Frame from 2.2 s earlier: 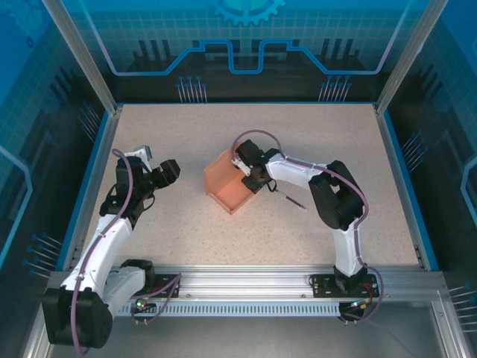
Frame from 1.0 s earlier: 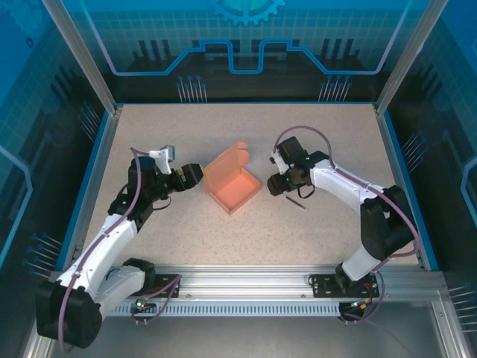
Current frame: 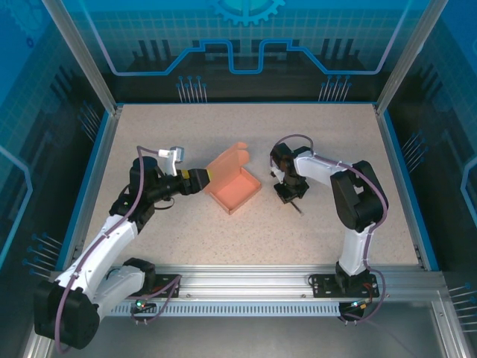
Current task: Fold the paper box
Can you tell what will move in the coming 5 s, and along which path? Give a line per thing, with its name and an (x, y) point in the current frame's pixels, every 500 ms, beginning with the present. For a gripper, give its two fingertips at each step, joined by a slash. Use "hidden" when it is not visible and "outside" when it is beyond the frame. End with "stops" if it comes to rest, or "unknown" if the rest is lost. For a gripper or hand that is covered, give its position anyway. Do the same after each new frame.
black pen: (291, 201) (283, 198) (254, 191) (235, 186) (234, 185) (237, 187) (238, 190) stops
robot's left gripper: (199, 173)/(211, 173) (197, 174)/(210, 173) (193, 175)/(207, 173) (191, 174)/(205, 174) (191, 175)/(205, 174) (191, 175)/(205, 174) (189, 175)/(204, 174) (183, 176)/(200, 174) (178, 182)/(195, 178) (178, 182)/(195, 178) (183, 182)/(200, 178)
robot's right gripper: (288, 200)/(291, 199) (285, 194)/(286, 193) (251, 184)/(252, 184) (233, 186)/(234, 186) (235, 183)/(236, 184) (235, 183)/(239, 185) (243, 177)/(253, 177) (250, 179)/(264, 177) (246, 192)/(259, 190) (253, 185)/(267, 181) (248, 164)/(259, 155)

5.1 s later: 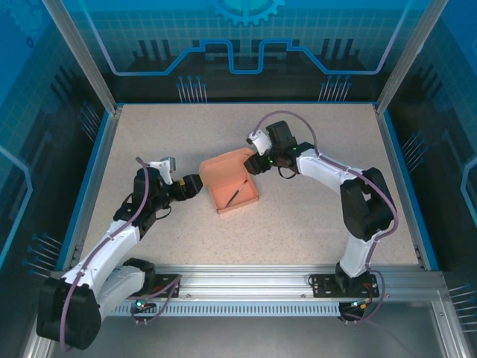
salmon paper box: (230, 180) (230, 179) (229, 177) (233, 175) (239, 172) (241, 171) stops
black pen: (236, 193) (236, 193) (236, 192) (238, 189) (244, 184) (245, 184) stops
robot's left gripper: (183, 182)/(200, 178) (183, 182)/(200, 179) (183, 182)/(200, 179) (185, 180)/(203, 178) (195, 166)/(212, 170) (208, 153)/(219, 158) (215, 158)/(221, 161) stops
robot's right gripper: (247, 165)/(257, 156) (248, 163)/(252, 159) (250, 163)/(252, 161) (256, 165)/(257, 164) (264, 162)/(266, 161) (265, 163)/(267, 161) (266, 163)/(267, 162) (266, 163)/(267, 162) (266, 163)/(272, 157) (266, 155)/(272, 149) (266, 157)/(269, 154)

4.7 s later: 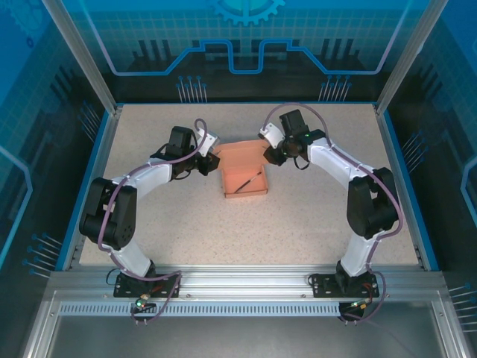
salmon paper box: (243, 168) (243, 168) (244, 166) (243, 163) (242, 160) (243, 162) (244, 168) (244, 172) (244, 175) stops
robot's left gripper: (218, 160)/(220, 161) (218, 160)/(220, 161) (220, 159)/(221, 160) (221, 155)/(221, 155) (219, 153)/(220, 152) (218, 158)/(219, 158) (220, 164)/(220, 164) (221, 168)/(222, 168) (223, 173)/(223, 173) (221, 180)/(224, 180) (216, 184)/(227, 184)
robot's right gripper: (267, 156)/(270, 152) (267, 157)/(268, 155) (268, 155)/(268, 154) (266, 153)/(266, 153) (263, 149)/(263, 149) (260, 153)/(260, 153) (260, 156)/(260, 156) (261, 159)/(261, 159) (263, 165)/(263, 165) (263, 168)/(263, 168) (262, 169)/(263, 169)

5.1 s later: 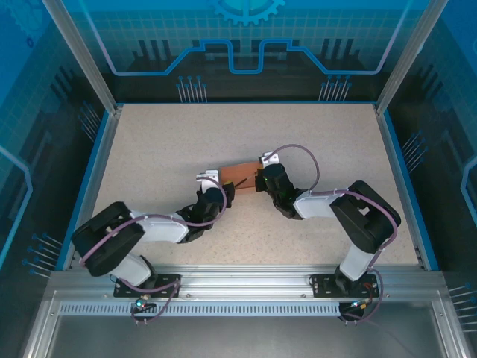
robot's left gripper: (215, 183)/(228, 183) (207, 155)/(222, 157) (232, 148)/(246, 150) (237, 160)/(249, 162) (236, 166)/(248, 168) (237, 168)/(248, 170) (238, 172)/(250, 173) (238, 179)/(249, 181) (239, 182)/(250, 184) (230, 167)/(246, 169) (225, 156)/(240, 156)
robot's right gripper: (262, 169)/(262, 169) (262, 169)/(262, 169) (262, 169)/(262, 169) (262, 169)/(263, 169) (263, 178)/(270, 176) (269, 179)/(278, 175) (263, 161)/(273, 159) (261, 175)/(269, 174) (260, 177)/(268, 176) (263, 170)/(274, 166) (264, 189)/(282, 180)

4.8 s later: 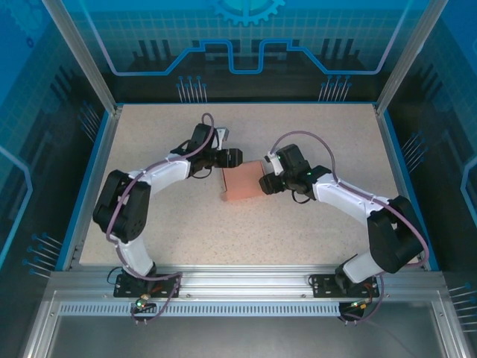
salmon paper box: (245, 181) (248, 183) (252, 186) (253, 185) (254, 185) (254, 184) (254, 183) stops
robot's left gripper: (223, 157)/(240, 158) (230, 164)/(244, 164) (234, 187)/(248, 189) (234, 188)/(246, 189) (236, 187)/(246, 187) stops
robot's right gripper: (264, 183)/(279, 176) (267, 190)/(285, 182) (275, 191)/(294, 187) (272, 192)/(284, 193) (269, 189)/(274, 191) (268, 186)/(269, 187) (266, 183)/(267, 184) (265, 182)/(266, 182) (264, 181)/(265, 181) (261, 178)/(263, 179) (259, 178)/(261, 178)

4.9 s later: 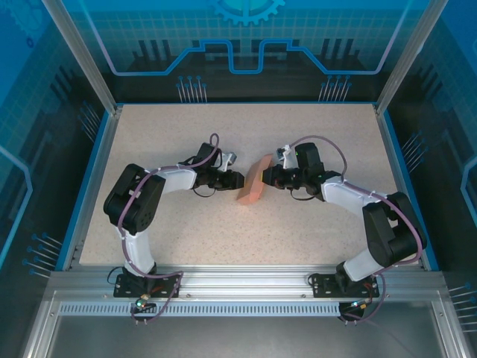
robot's left gripper: (238, 186)/(244, 185) (236, 187)/(244, 186) (222, 179)/(236, 178) (228, 186)/(245, 196) (238, 187)/(255, 199) (242, 187)/(255, 196) (242, 186)/(250, 192) (236, 180)/(243, 187) (235, 187)/(240, 194) stops
robot's right gripper: (260, 178)/(261, 179) (255, 177)/(257, 178) (252, 177)/(254, 177) (251, 176)/(252, 176) (251, 176)/(252, 176) (250, 176)/(252, 176) (252, 175)/(258, 176) (266, 158)/(278, 155) (277, 159)/(286, 149) (276, 175)/(281, 165) (277, 169)/(279, 165)

